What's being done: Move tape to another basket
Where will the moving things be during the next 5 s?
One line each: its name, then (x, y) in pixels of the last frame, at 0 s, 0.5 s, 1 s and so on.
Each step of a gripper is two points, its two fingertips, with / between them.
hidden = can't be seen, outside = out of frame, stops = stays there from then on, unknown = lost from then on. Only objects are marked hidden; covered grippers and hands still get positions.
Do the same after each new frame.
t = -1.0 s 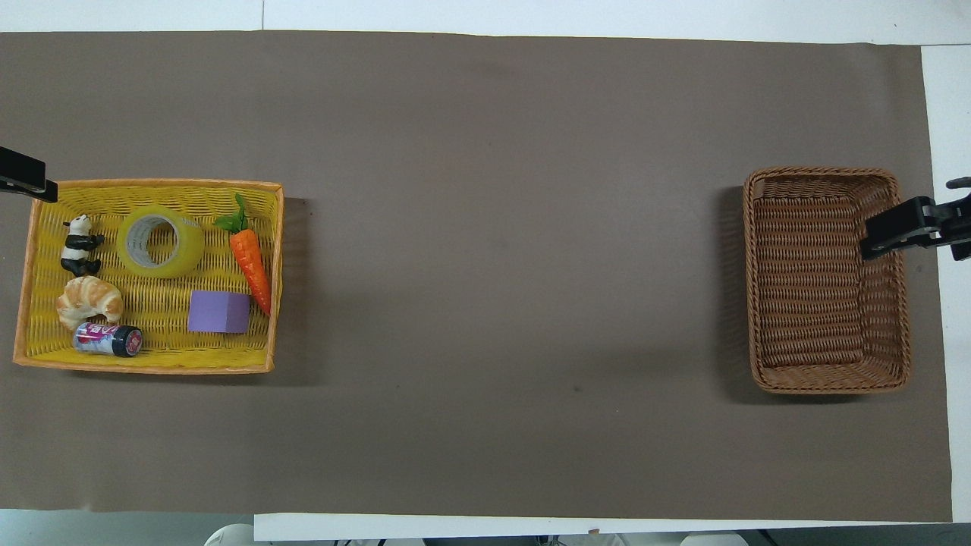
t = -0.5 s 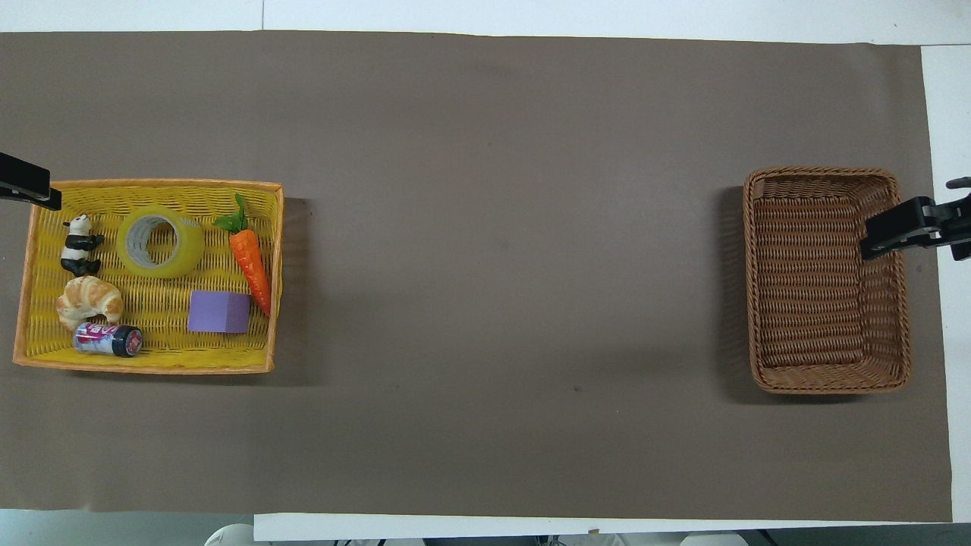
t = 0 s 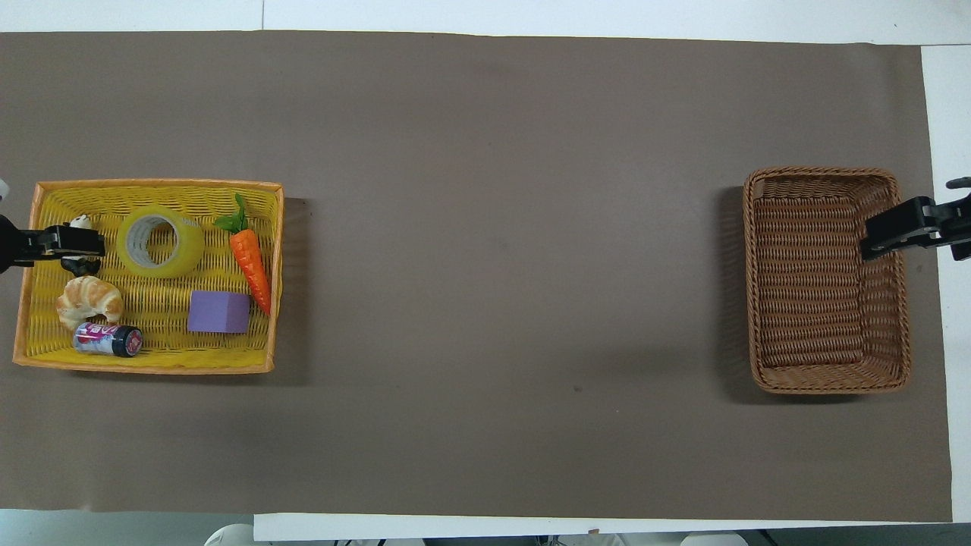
yellow tape roll: (161, 243) (161, 243) (161, 243) (159, 239) (177, 218) (272, 190) (381, 222) (424, 238) stops
robot's left gripper: (97, 249)/(30, 259) (126, 248)/(79, 255) (144, 243)/(103, 248) (154, 247)/(131, 250) (128, 221)/(115, 222) (307, 212)/(293, 214) (362, 231)/(348, 233) (406, 248)/(392, 250) stops
robot's right gripper: (954, 251)/(868, 250) (954, 251)/(868, 250) (954, 251)/(868, 250) (954, 251)/(868, 250) (954, 251)/(868, 250) (954, 251)/(868, 250) (932, 251)/(858, 252) (743, 226)/(710, 214) (579, 234)/(552, 214) (507, 245)/(479, 219) (487, 252)/(457, 228)

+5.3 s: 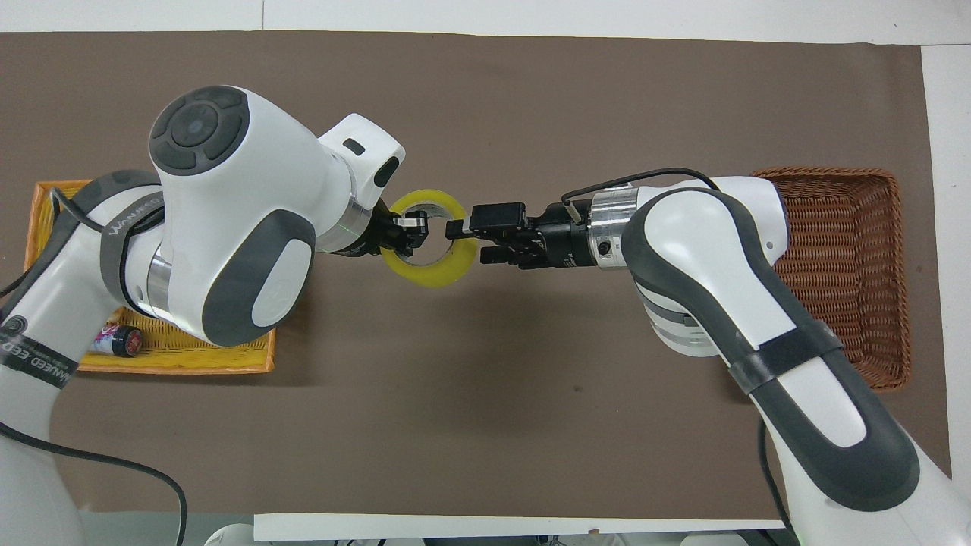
yellow tape roll: (429, 238) (429, 239) (432, 241) (439, 240) (541, 219) (758, 250) (813, 278) (824, 284) (826, 278) stops
robot's left gripper: (406, 247)/(392, 249) (406, 248)/(391, 251) (416, 242)/(384, 248) (259, 179)/(192, 206) outside outside (59, 214)/outside (65, 209)/outside (74, 215)/outside stops
robot's right gripper: (481, 254)/(450, 231) (465, 248)/(447, 235) (469, 248)/(452, 236) (474, 249)/(456, 237) (558, 225)/(543, 214) (794, 248)/(786, 243) (861, 282)/(856, 282) (840, 284)/(835, 286) (854, 263)/(838, 275) (898, 210)/(852, 240) (930, 236)/(859, 244)

